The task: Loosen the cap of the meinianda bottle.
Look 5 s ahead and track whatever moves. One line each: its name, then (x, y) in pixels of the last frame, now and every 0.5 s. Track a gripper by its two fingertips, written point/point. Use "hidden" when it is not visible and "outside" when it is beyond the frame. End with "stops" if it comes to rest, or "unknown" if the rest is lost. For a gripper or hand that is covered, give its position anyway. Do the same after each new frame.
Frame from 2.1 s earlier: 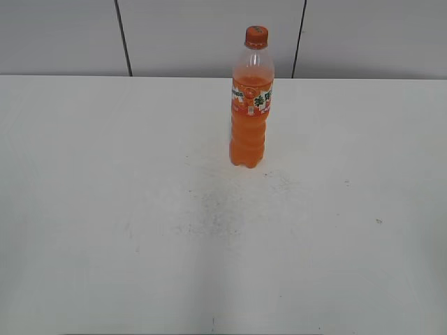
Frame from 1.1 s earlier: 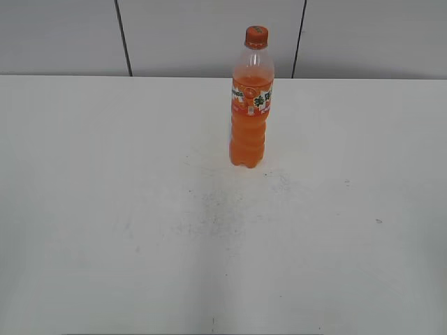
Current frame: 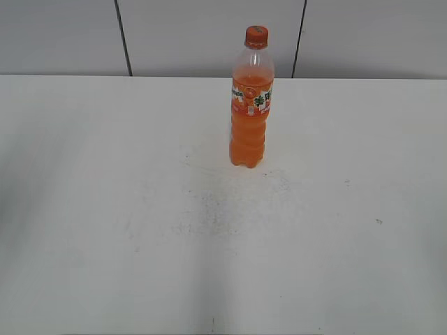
orange soda bottle: (251, 102) (251, 102) (251, 102) (251, 102) (251, 102) (252, 101) (254, 102) (279, 115) (327, 140) (352, 152) (352, 152)
orange bottle cap: (256, 36) (256, 36) (256, 36) (256, 36) (257, 35) (258, 35) (260, 36) (288, 48) (344, 72) (374, 85) (374, 84)
robot's left gripper: outside outside (59, 34)/(84, 41) (161, 83)/(169, 96) (227, 111)/(234, 128) (242, 114)/(253, 129) (259, 117)/(270, 131) (268, 122)/(277, 136) (342, 162)/(353, 182) (350, 168)/(361, 188) (349, 167)/(360, 188)
robot's right gripper: outside outside outside outside outside outside outside outside outside outside (399, 49)/(429, 42)

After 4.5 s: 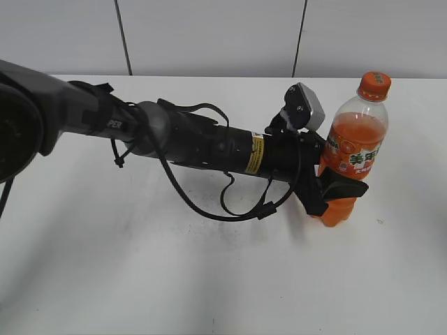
robot's right gripper: outside (395, 48)/(425, 42) (361, 70)/(389, 64) (361, 86)/(384, 80) (372, 92)/(374, 77) (377, 92)/(372, 68) (375, 63)/(409, 50) (359, 80)/(394, 76) (366, 83)/(383, 78) (383, 88)/(380, 71) (382, 70)/(405, 41)

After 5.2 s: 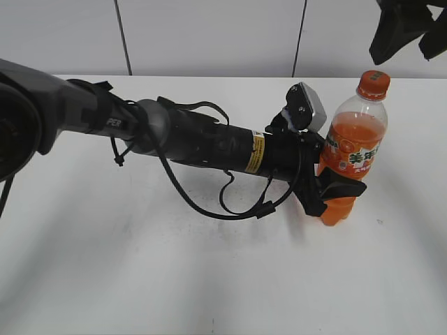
robot's right gripper: (380, 54)/(421, 51) (371, 62)/(407, 63) (363, 77)/(383, 76) (369, 86)/(366, 69) (357, 69)/(384, 53) (360, 83)/(390, 83) (368, 91)/(371, 76) (360, 89)/(369, 55) (360, 75)/(394, 76) (371, 88)/(377, 74) (367, 91)/(371, 53)

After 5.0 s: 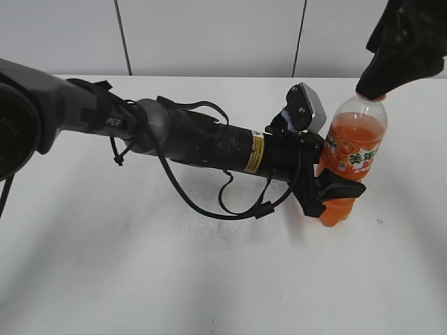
orange bottle cap: (373, 84) (372, 82) (371, 81) (373, 82) (374, 83) (372, 82) (377, 68) (403, 37) (423, 110) (419, 170) (411, 179)
robot's right gripper: (368, 86)/(375, 50) (366, 73)/(406, 72) (383, 74)/(387, 74) (361, 79)/(397, 72) (361, 84)/(385, 79) (366, 84)/(383, 79) (378, 86)/(374, 68) (405, 42)/(412, 26) outside (414, 172)/(430, 171) (401, 184)/(435, 182)

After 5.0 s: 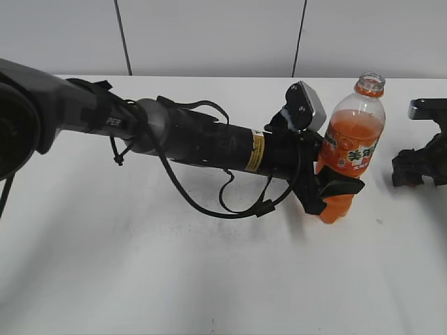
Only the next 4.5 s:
robot's left gripper: (345, 165)/(355, 185) (321, 169)/(328, 195) (243, 88)/(251, 106) outside/(41, 1) outside outside stops
robot's right gripper: (401, 184)/(435, 182) (405, 172)/(442, 172) (428, 120)/outside outside outside outside outside outside stops

